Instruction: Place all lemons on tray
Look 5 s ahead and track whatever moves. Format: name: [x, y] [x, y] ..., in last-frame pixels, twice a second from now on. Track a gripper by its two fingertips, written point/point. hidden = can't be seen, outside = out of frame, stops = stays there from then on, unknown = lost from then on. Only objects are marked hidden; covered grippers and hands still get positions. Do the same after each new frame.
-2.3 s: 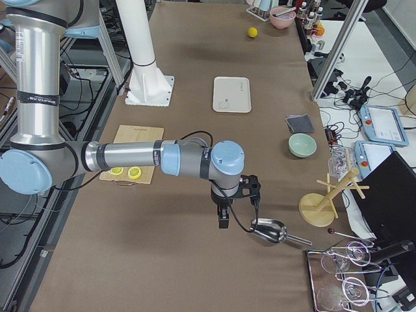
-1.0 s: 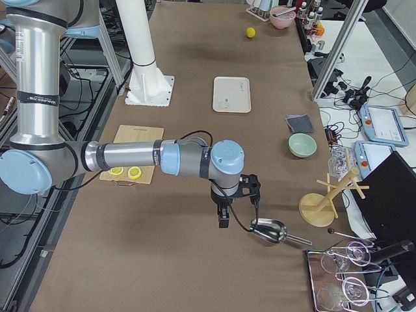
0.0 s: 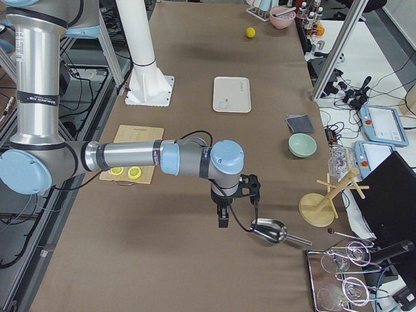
robot's left gripper: outside outside outside outside outside outside outside/[240, 1] [245, 3]/[242, 8] stops
robot's right gripper: [221, 199]/[222, 223] [221, 198]/[222, 222] [222, 197]/[223, 221] [222, 197]/[223, 221] [223, 194]/[225, 218] [231, 180]/[238, 201] [237, 152]/[246, 170] [234, 137]/[239, 154] [222, 140]/[226, 156] [213, 140]/[215, 156] [211, 142]/[213, 157]

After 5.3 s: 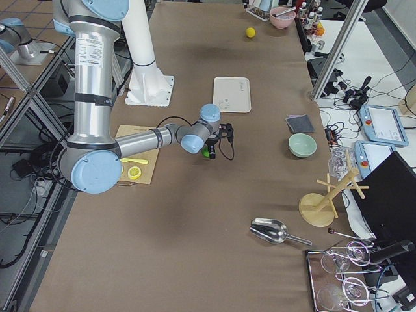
green lime: [209, 151] [212, 141] [216, 131] [220, 121] [222, 109] [224, 97] [223, 90] [222, 88] [222, 87] [221, 89] [222, 93]
robot's left gripper: [246, 6]/[244, 10] [246, 14]/[244, 18] [248, 22]/[244, 26] [254, 22]/[247, 27] [253, 25]/[245, 30] [253, 31]/[245, 35] [254, 32]/[246, 36] [254, 32]/[245, 36] [252, 32]/[244, 36] [252, 32]/[245, 35] [256, 27]/[250, 31]
robot's right gripper: [210, 143]/[212, 157] [211, 142]/[212, 150] [216, 129]/[217, 137] [222, 115]/[222, 123] [226, 101]/[225, 109] [227, 92]/[226, 100] [226, 87]/[225, 95] [225, 85]/[224, 92] [224, 84]/[223, 91] [223, 87]/[223, 94] [223, 90]/[222, 97]

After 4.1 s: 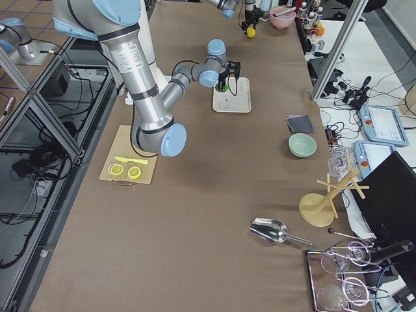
yellow lemon: [250, 33] [252, 31] [257, 28] [260, 28] [260, 30] hidden hidden [233, 77] [233, 78] stops
green lime: [222, 86] [221, 90] [222, 93] [226, 97] [231, 100] [231, 100] [231, 100] hidden hidden [231, 100] [231, 100]
robot's left gripper: [252, 32]/[244, 36] [253, 31]/[246, 35] [257, 27]/[251, 30] [261, 27]/[255, 30] [258, 33]/[253, 36] [250, 47]/[247, 50] [240, 64]/[238, 68] [232, 74]/[231, 79] [232, 77]/[231, 83] [235, 68]/[232, 74] [242, 47]/[239, 53]
robot's right gripper: [224, 84]/[223, 92] [223, 88]/[222, 95] [224, 90]/[223, 97] [228, 95]/[227, 101] [233, 95]/[233, 104] [241, 84]/[239, 97] [247, 90]/[246, 104] [249, 106]/[250, 121] [251, 115]/[254, 131] [255, 128]/[255, 145] [246, 159]/[249, 177]

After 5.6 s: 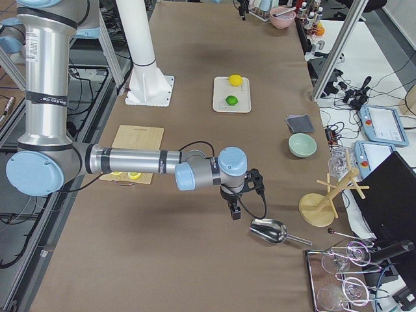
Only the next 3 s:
robot's left gripper: [245, 16]/[242, 22] outside/[240, 1] stops
robot's right gripper: [228, 194]/[234, 215] [226, 199]/[230, 221] [227, 190]/[231, 213] [225, 182]/[228, 204] stops

